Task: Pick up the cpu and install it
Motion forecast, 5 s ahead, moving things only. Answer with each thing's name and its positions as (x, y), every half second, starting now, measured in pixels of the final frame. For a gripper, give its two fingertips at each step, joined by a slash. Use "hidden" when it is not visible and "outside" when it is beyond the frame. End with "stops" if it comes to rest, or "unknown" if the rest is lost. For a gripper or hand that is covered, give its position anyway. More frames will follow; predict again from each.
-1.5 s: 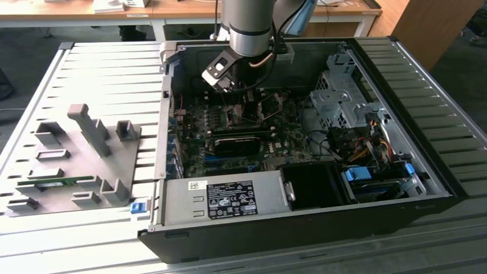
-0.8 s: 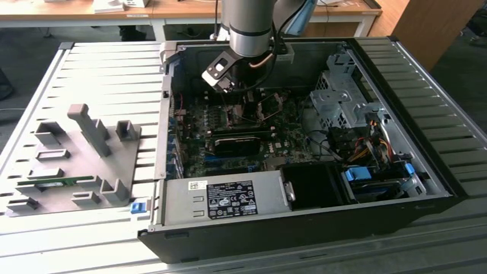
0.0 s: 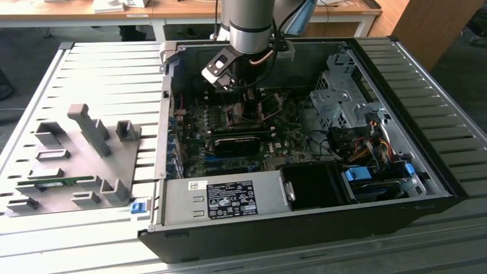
silver square CPU: (243, 109) (243, 107) (243, 106) (243, 105) (243, 103) (243, 102) (243, 101) stops
gripper: (248, 121)/(245, 108) (248, 120)/(245, 107) (248, 119)/(245, 106) (248, 118)/(245, 104) (248, 116)/(246, 102) (248, 114)/(246, 101) (248, 113)/(246, 99) stops

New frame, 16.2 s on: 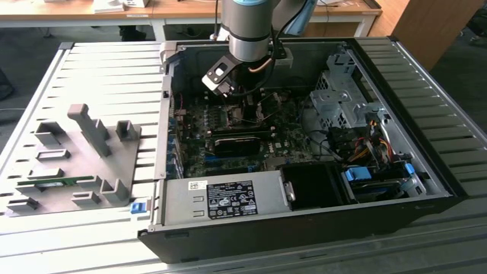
gripper: (248, 126)/(245, 111) (248, 126)/(245, 111) (248, 124)/(245, 109) (247, 119)/(245, 111) (246, 116)/(246, 113) (246, 114)/(246, 114) (246, 113)/(246, 113) (246, 112)/(246, 112) (246, 110)/(246, 110) (246, 106)/(246, 106) (247, 99)/(247, 99)

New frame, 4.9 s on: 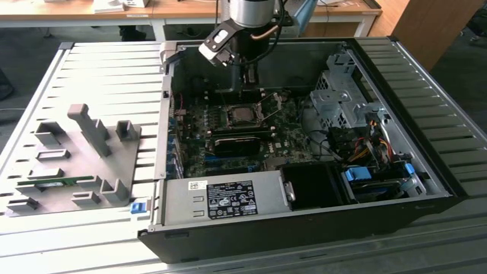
gripper: (247, 101)/(247, 101) (247, 94)/(247, 94) (247, 94)/(247, 94) (249, 95)/(249, 95) (255, 95)/(255, 95) (259, 95)/(259, 95) (262, 96)/(262, 96) (267, 96)/(267, 96) (269, 97)/(269, 97) (271, 98)/(271, 98) (276, 99)/(276, 98)

